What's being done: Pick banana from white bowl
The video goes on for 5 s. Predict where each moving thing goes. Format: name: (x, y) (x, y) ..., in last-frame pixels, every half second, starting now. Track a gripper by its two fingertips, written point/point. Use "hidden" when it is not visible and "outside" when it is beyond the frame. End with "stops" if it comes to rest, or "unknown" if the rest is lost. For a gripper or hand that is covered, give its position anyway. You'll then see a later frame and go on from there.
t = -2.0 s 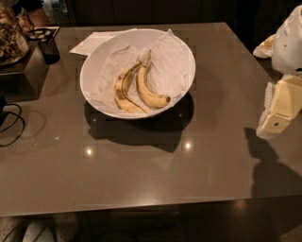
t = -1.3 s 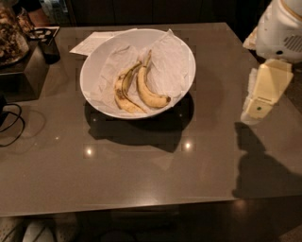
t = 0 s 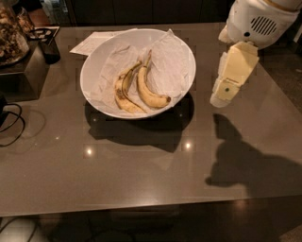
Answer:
robot gripper: (218, 104)/(215, 98) (183, 94)/(182, 89) (161, 89)/(162, 83) (150, 89)/(152, 82) (140, 90)/(147, 81) (136, 89)/(147, 77) (138, 84)/(151, 71) (138, 83)/(153, 69) (136, 85)/(152, 70) (139, 86)/(155, 72) (137, 88)/(153, 75)

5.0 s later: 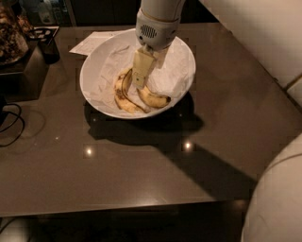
robot gripper: (137, 88)/(153, 75) (138, 90)/(154, 76) (138, 90)/(154, 78) (139, 91)/(155, 79) (138, 92)/(155, 81) (138, 93)/(154, 82) (137, 95)/(153, 84) (137, 95)/(153, 84) (138, 95)/(153, 85) stops

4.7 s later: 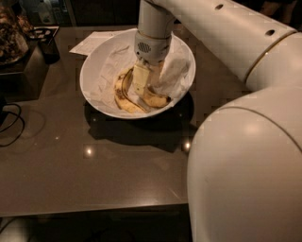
yellow banana with dark tip: (147, 88) (147, 88) (147, 88) (147, 88) (146, 88) (145, 87) (143, 86) (143, 82) (143, 75) (133, 72) (124, 69)
robot gripper: (139, 95)/(153, 86) (139, 97)/(153, 88) (140, 98)/(153, 89) (140, 99)/(152, 90) (141, 98)/(150, 90) (141, 98)/(148, 90) (141, 95)/(146, 88) (140, 92)/(146, 84) (139, 84)/(145, 77) (130, 81)/(136, 74) (121, 78)/(127, 71)

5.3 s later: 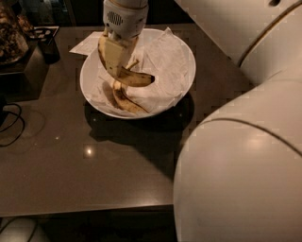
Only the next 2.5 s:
yellow banana with dark tip: (118, 67) (116, 65) (112, 62) (107, 60) (103, 59) (100, 58)
robot gripper: (115, 77)/(121, 69) (112, 75)/(119, 67) (107, 72)/(114, 64) (102, 69)/(110, 61) (98, 68)/(106, 59) (94, 67)/(103, 58)

